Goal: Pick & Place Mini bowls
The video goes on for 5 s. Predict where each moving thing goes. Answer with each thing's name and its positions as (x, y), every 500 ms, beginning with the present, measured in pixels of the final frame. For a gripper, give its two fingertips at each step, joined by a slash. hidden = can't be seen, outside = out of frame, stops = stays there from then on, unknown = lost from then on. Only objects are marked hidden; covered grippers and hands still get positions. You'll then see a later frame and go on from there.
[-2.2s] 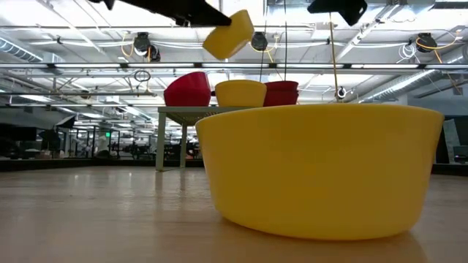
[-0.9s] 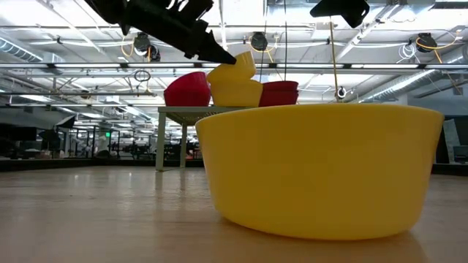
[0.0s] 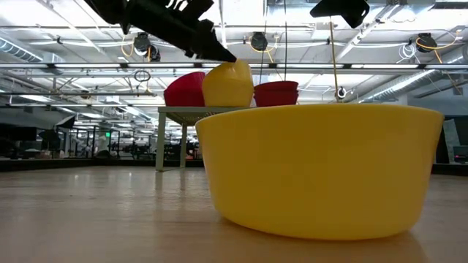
small red bowl: hidden hidden hidden hidden hidden hidden hidden hidden (440, 148) (397, 126) (344, 97)
robot's left gripper: (232, 58)/(235, 59) (245, 14)/(247, 5) outside outside outside outside outside outside outside stops
robot's right gripper: outside/(314, 10) outside/(367, 2) outside outside outside outside outside outside (447, 153)/(446, 153) (338, 78)/(338, 78) (278, 15)/(278, 16)

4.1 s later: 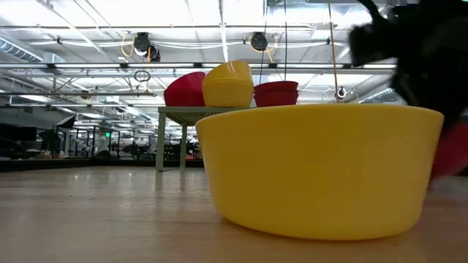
small red bowl: (440, 148) (387, 120) (333, 92) (280, 64) (279, 75) (278, 76) (278, 79) (276, 84) stops
robot's left gripper: outside outside outside outside outside outside outside outside outside (217, 70)/(174, 63) (230, 92)/(179, 93)
robot's right gripper: (415, 145)/(415, 145) (324, 59)/(324, 59) (273, 17)/(273, 17) (272, 57)/(272, 57) (269, 69)/(269, 69) (268, 69)/(269, 68) (261, 58)/(266, 58) (264, 35)/(270, 37) outside outside outside

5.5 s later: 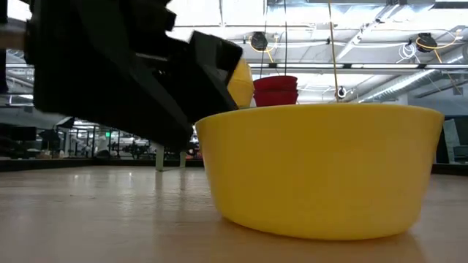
yellow bowl: (228, 80) (228, 80) (228, 80) (228, 80) (228, 80) (228, 84) (227, 89) stops
yellow bowl: (320, 169) (302, 149) (265, 47) (213, 6) (211, 37) (224, 64) (226, 71) (225, 78) (225, 84) stops
robot's left gripper: (249, 134)/(199, 148) (253, 164)/(206, 181) (250, 83)/(249, 83) outside (220, 24)/(220, 24) (235, 58)/(235, 58) (232, 62)/(233, 62) (231, 64)/(232, 63) (232, 62)/(233, 62) (222, 9)/(227, 5) outside

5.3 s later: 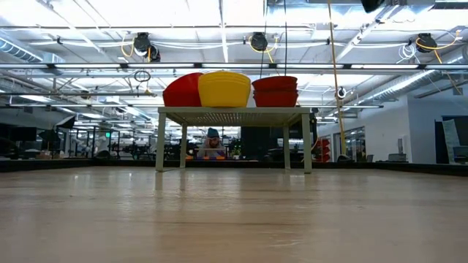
robot's left gripper: outside outside outside (130, 10)/outside (124, 20)/outside (130, 55)/(122, 36) (130, 60)/(124, 44) (132, 63)/(129, 57) stops
robot's right gripper: outside (351, 10)/(343, 23) (365, 20)/(356, 33) (369, 36)/(360, 49) (369, 40)/(360, 52) stops

